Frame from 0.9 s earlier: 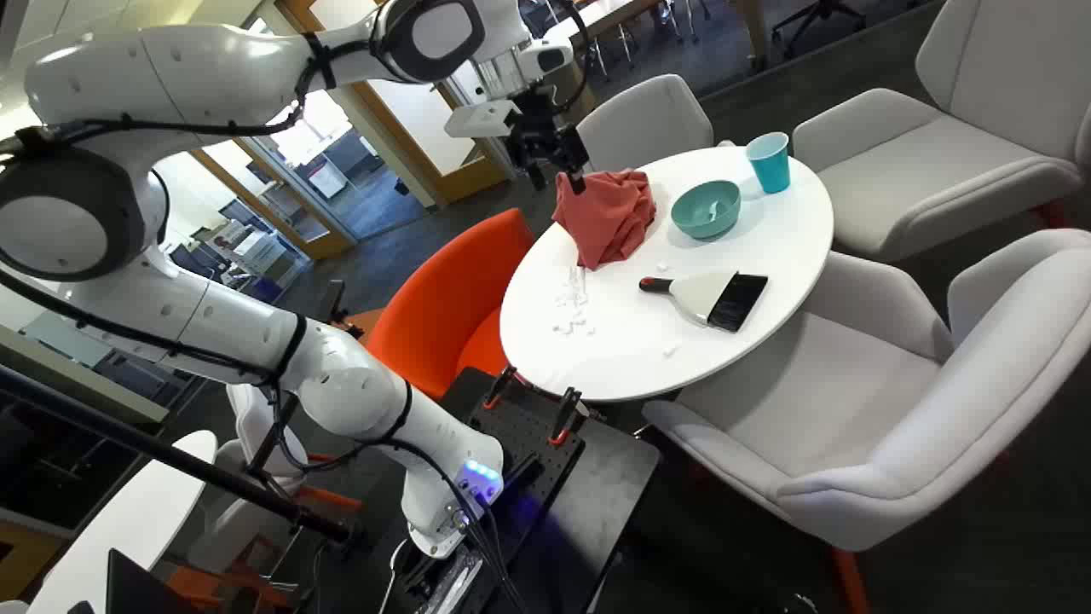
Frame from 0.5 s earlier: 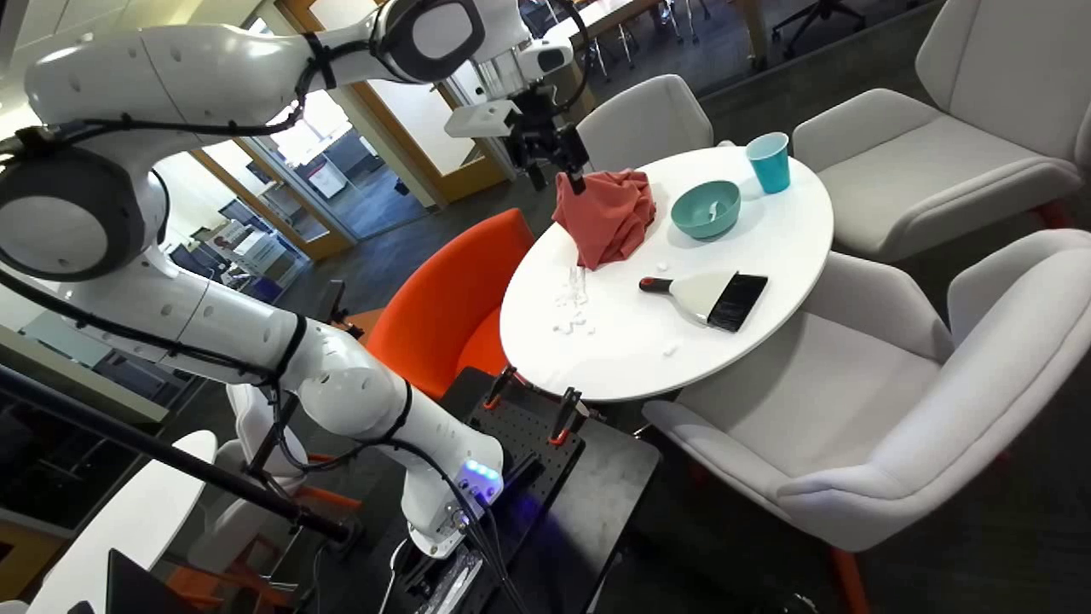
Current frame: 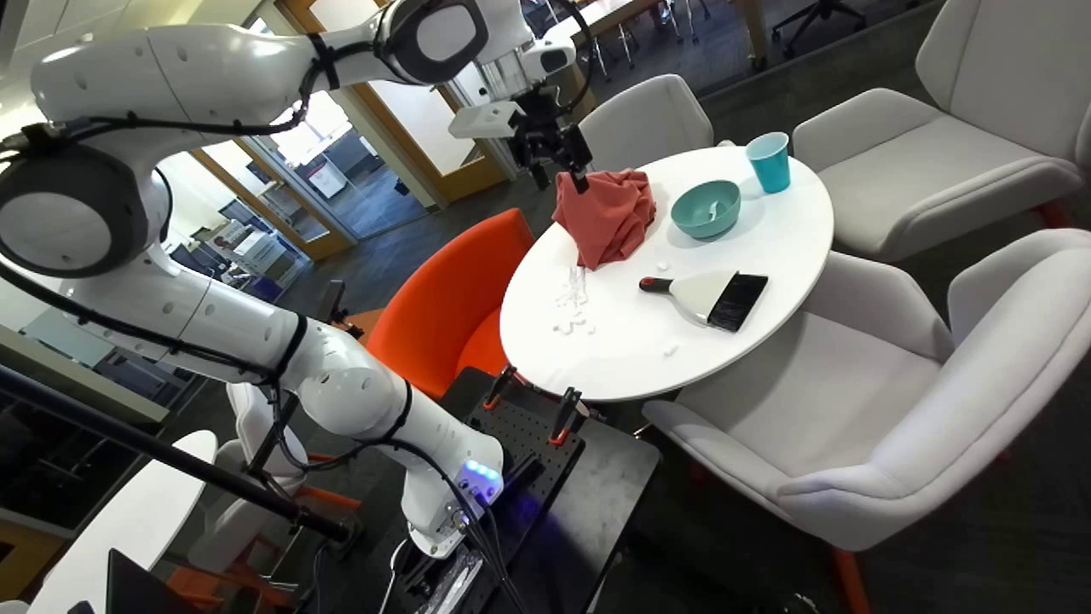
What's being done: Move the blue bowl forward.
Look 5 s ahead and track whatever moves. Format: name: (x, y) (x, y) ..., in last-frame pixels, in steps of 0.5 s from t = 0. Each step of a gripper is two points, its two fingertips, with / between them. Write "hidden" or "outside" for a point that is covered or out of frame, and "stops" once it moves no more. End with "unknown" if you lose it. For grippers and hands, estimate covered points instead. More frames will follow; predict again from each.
teal blue bowl: (706, 210) (706, 210) (706, 210) (706, 210) (706, 210) (706, 210) (706, 210) (714, 206) (704, 195) (679, 189) (665, 193)
gripper: (584, 189)/(547, 187) (640, 200)/(608, 195) (654, 211)/(622, 205) (654, 210)/(631, 194) (689, 209)/(672, 190) (720, 217)/(703, 198) (733, 223)/(718, 207) (735, 220)/(731, 215) (727, 214)/(726, 214) (697, 198)/(697, 197) (685, 203)/(684, 202)

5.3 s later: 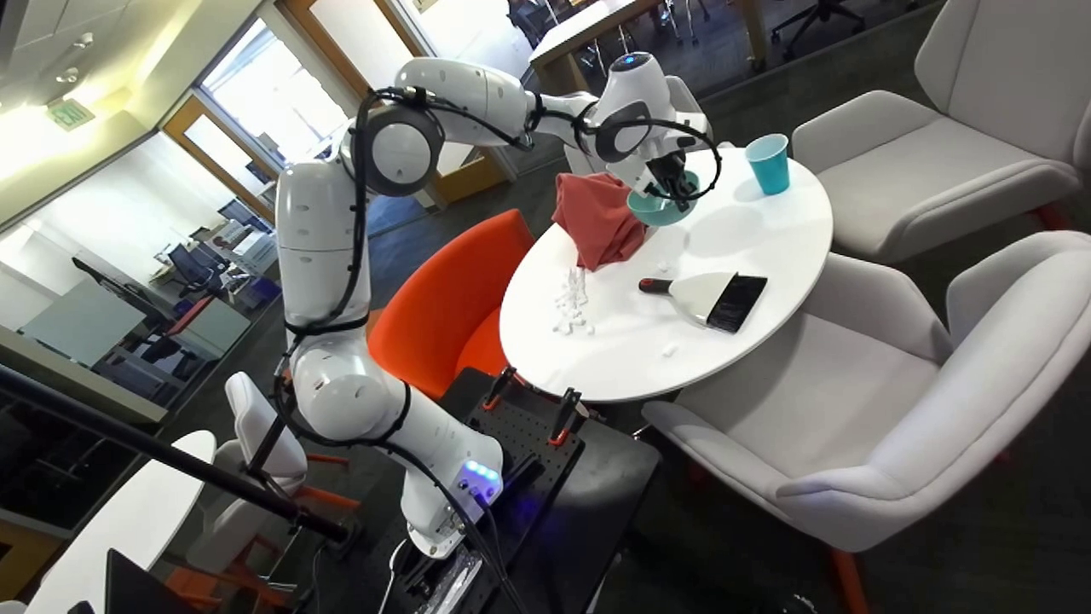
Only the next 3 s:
teal blue bowl: (663, 196) (642, 221) (620, 246) (600, 270) (597, 279) (595, 289) (596, 291)
gripper: (685, 207)/(684, 206) (663, 228)/(662, 227) (632, 258)/(630, 257) (624, 276)/(623, 276) (622, 280)/(621, 279) (621, 289)/(620, 289) (624, 284)/(609, 281)

